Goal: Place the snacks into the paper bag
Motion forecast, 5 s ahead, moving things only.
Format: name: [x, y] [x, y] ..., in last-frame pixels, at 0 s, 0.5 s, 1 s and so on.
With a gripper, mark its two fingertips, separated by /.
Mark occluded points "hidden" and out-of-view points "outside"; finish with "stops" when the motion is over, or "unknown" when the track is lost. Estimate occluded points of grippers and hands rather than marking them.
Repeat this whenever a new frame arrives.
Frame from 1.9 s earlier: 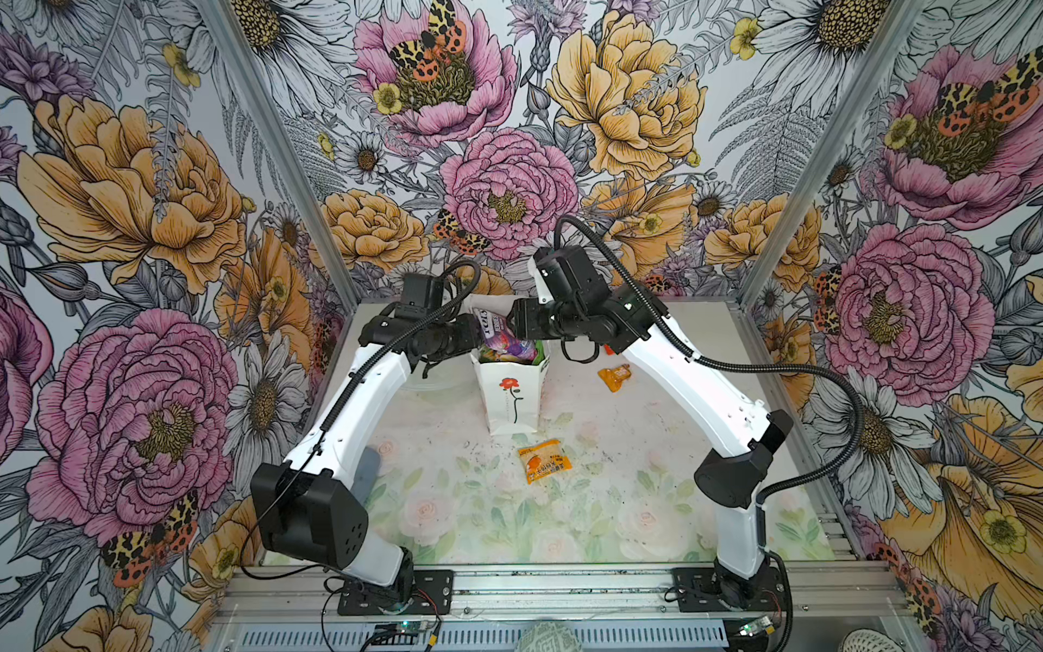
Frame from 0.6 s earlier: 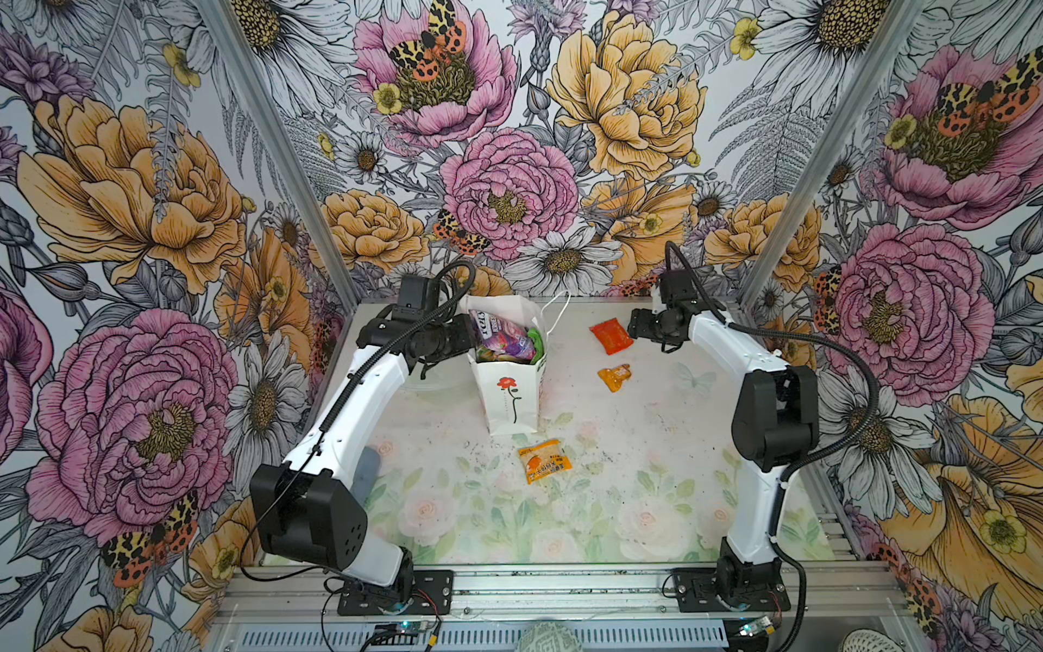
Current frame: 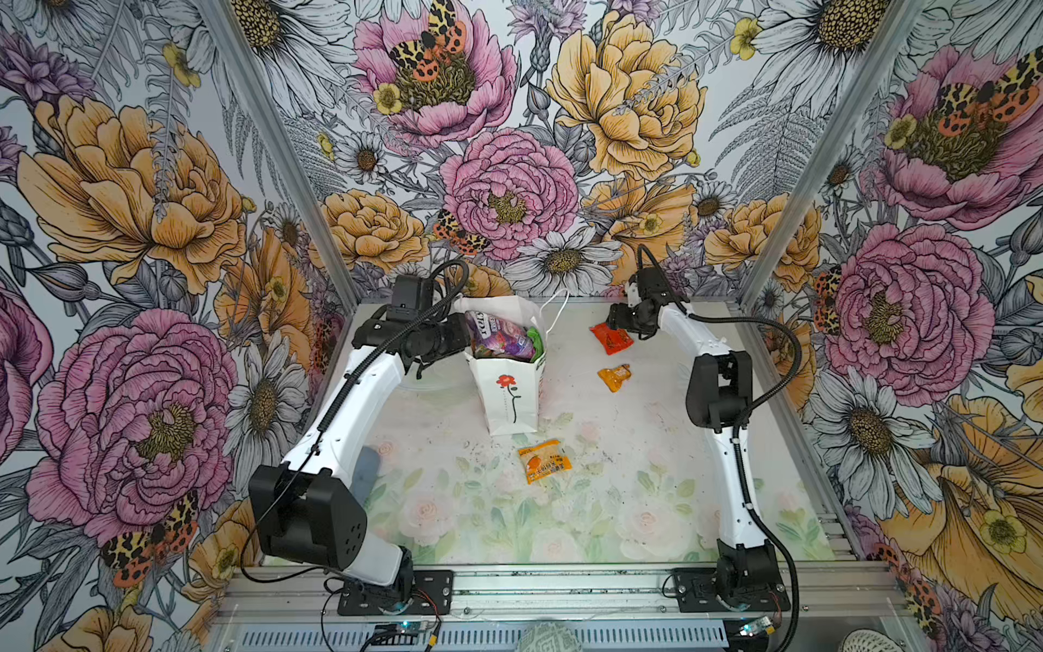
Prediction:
red snack packet: [611, 336] [604, 343] [606, 348] [612, 352] [620, 338] [608, 302] [568, 278] [531, 294] [503, 315] [512, 323] [516, 327]
robot's right gripper: [607, 322]/[631, 325] [598, 340]/[616, 342] [604, 347]/[613, 348] [610, 350]/[616, 352] [624, 338]/[630, 340] [609, 302]/[616, 304] [573, 277]/[579, 278] [523, 298]/[530, 298] [509, 313]/[517, 313] [517, 317]/[525, 317] [522, 317]/[530, 317]

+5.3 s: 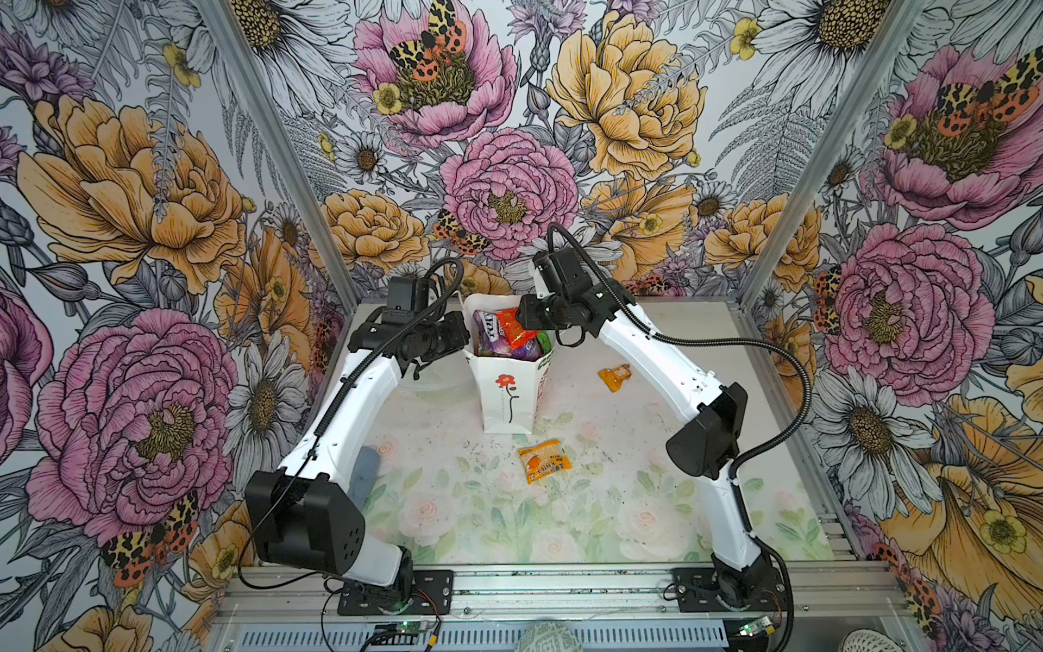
rectangular orange snack packet: [544, 460] [544, 460] [544, 460] [544, 460] [544, 460] [544, 460] [544, 460] [535, 455] [537, 455] [551, 453] [564, 429]
robot's right gripper: [518, 315]/[533, 315] [526, 302]/[547, 300] [591, 355]/[614, 349] [594, 407]/[615, 404] [556, 452]/[578, 444] [555, 468]/[578, 471] [546, 464]/[563, 476] [545, 454]/[550, 460] [547, 456]/[548, 457] [560, 451]/[561, 451] [569, 427]/[570, 428]

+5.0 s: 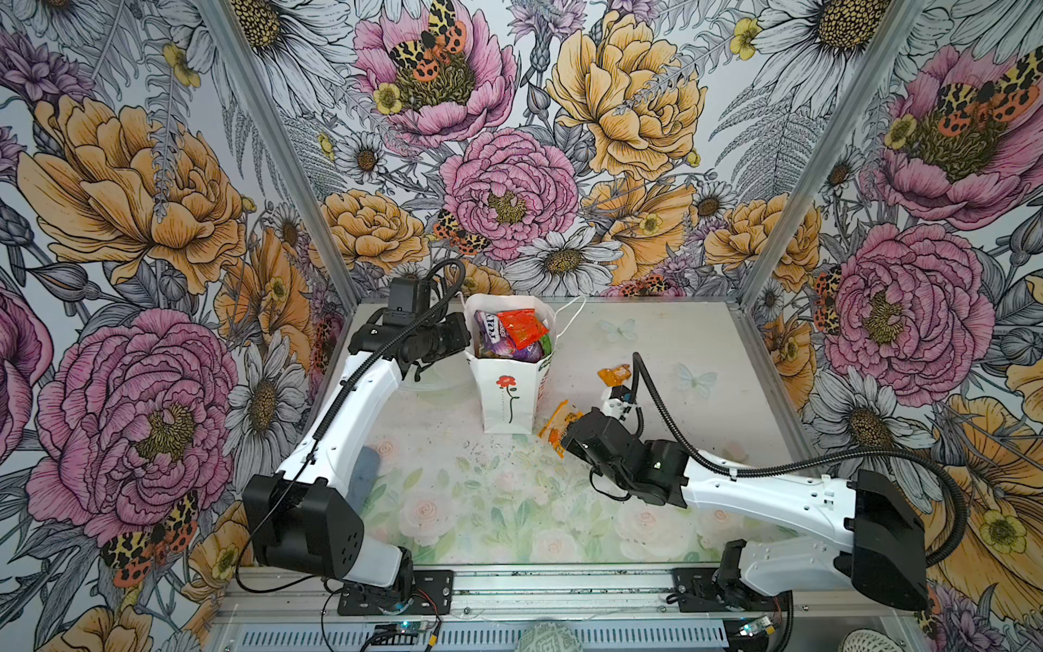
rectangular orange snack packet: [564, 429] [564, 398] [554, 331] [540, 315] [524, 315] [508, 326] stops
robot's right gripper: [569, 427]/[570, 428] [570, 397]/[571, 397] [564, 334]/[565, 334] [547, 307]/[548, 307] [528, 311]/[529, 312] [517, 325]/[518, 325] [520, 330]/[521, 330] [519, 323]/[526, 325] [515, 317]/[529, 319] [513, 303]/[533, 304] [577, 293]/[602, 293]

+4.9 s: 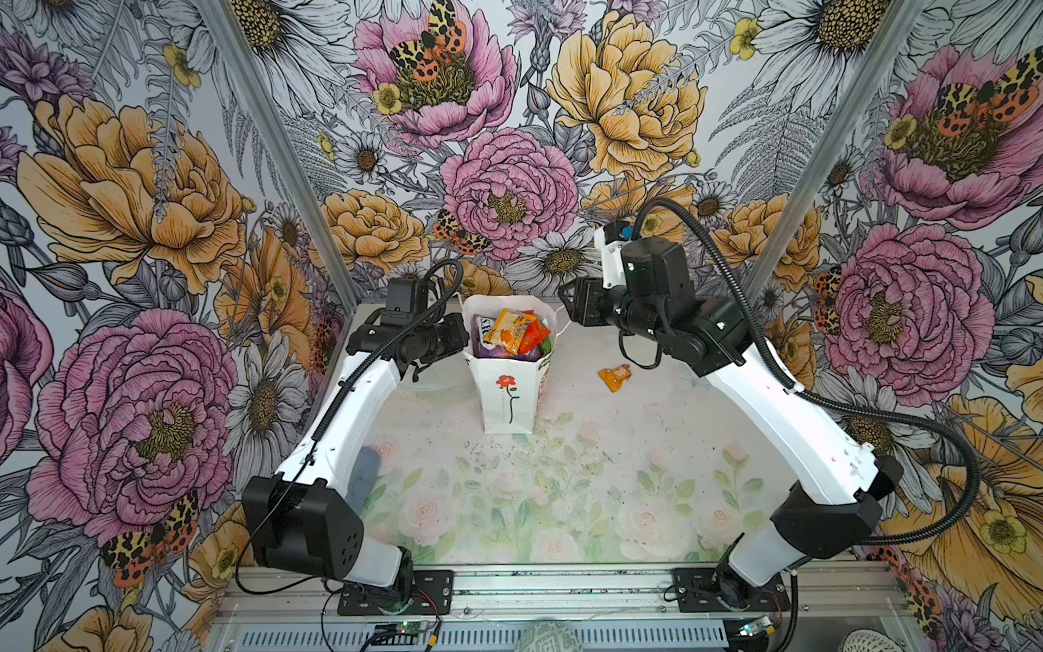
small orange snack packet: [614, 377] [614, 377] [614, 377] [614, 377] [614, 377] [614, 377] [614, 377] [614, 374] [623, 369] [631, 357] [622, 310]
robot's right gripper: [561, 290]/[586, 290] [622, 316]/[647, 320] [650, 334]/[671, 343] [627, 353]/[650, 361] [613, 364]/[638, 366] [609, 374]/[634, 372] [612, 376]/[631, 374] [614, 375]/[629, 374] [621, 382]/[637, 381] [632, 360]/[650, 361] [631, 311]/[649, 312]

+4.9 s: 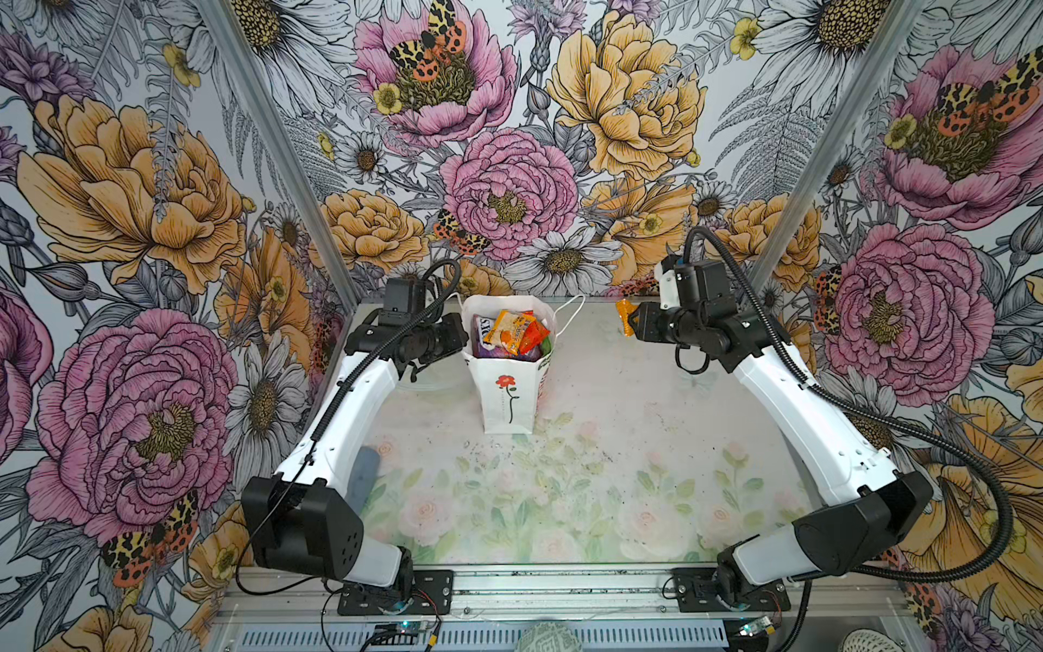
white paper bag with rose print: [508, 363] [508, 363] [508, 363] [508, 363] [508, 363] [508, 363] [508, 363] [508, 363] [508, 363] [520, 366] [567, 365]
red snack packet: [528, 334] [528, 334] [525, 337] [523, 339] hidden hidden [525, 334] [524, 334] [522, 334] [531, 332] [577, 328]
rectangular orange snack packet: [510, 331] [510, 331] [509, 332] [507, 334] [504, 334] [506, 333] [508, 331] [508, 331] [507, 331] [513, 328] [555, 326]
small orange snack packet: [629, 318] [592, 279] [520, 310] [507, 334] [495, 350] [504, 344] [512, 337] [512, 337] [511, 337] [518, 335] [562, 334]
robot's left gripper: [466, 337]/[467, 337] [466, 337]/[467, 337] [466, 337]/[467, 337] [466, 337]/[467, 337] [466, 337]/[467, 337] [466, 337]/[467, 337] [466, 337]/[467, 337] [466, 337]/[467, 337] [467, 337]/[468, 337] [487, 341]/[487, 341] [532, 333]/[532, 333]
robot's right gripper: [631, 319]/[650, 320] [593, 283]/[612, 281] [516, 312]/[534, 307] [511, 331]/[529, 325] [500, 354]/[523, 345] [503, 344]/[528, 334] [544, 319]/[569, 313] [550, 324]/[568, 319] [552, 330]/[553, 329] [548, 328]/[549, 328] [597, 317]/[598, 317]

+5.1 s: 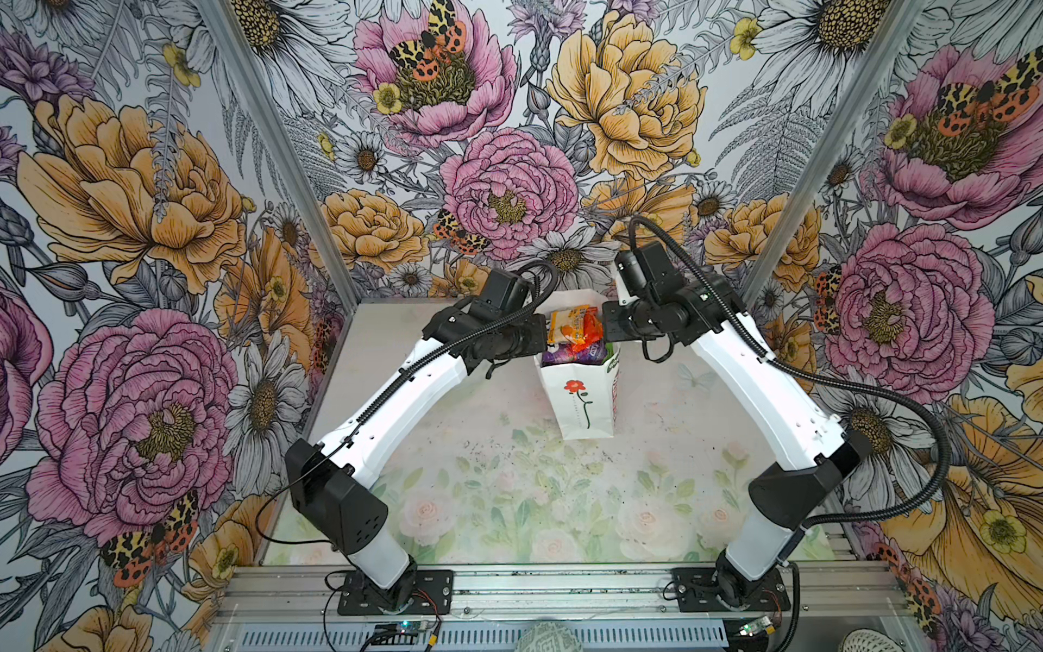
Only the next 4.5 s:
white paper bag with rose print: [579, 365] [590, 386] stops
red snack packet: [588, 328] [606, 349] stops
rectangular orange snack packet: [566, 326] [587, 346] stops
small orange snack packet: [572, 334] [590, 352] stops
robot's left gripper: [540, 339]/[541, 338] [557, 349]/[564, 348] [542, 341]/[567, 335] [543, 339]/[578, 334] [486, 322]/[536, 318] [375, 395]/[420, 373] [373, 406]/[416, 390] [382, 387]/[423, 379] stops
robot's right gripper: [611, 324]/[612, 324] [623, 351]/[624, 351] [612, 338]/[624, 339] [610, 325]/[629, 326] [666, 310]/[691, 311] [707, 373]/[748, 382] [699, 386]/[747, 400] [688, 381]/[732, 388] stops

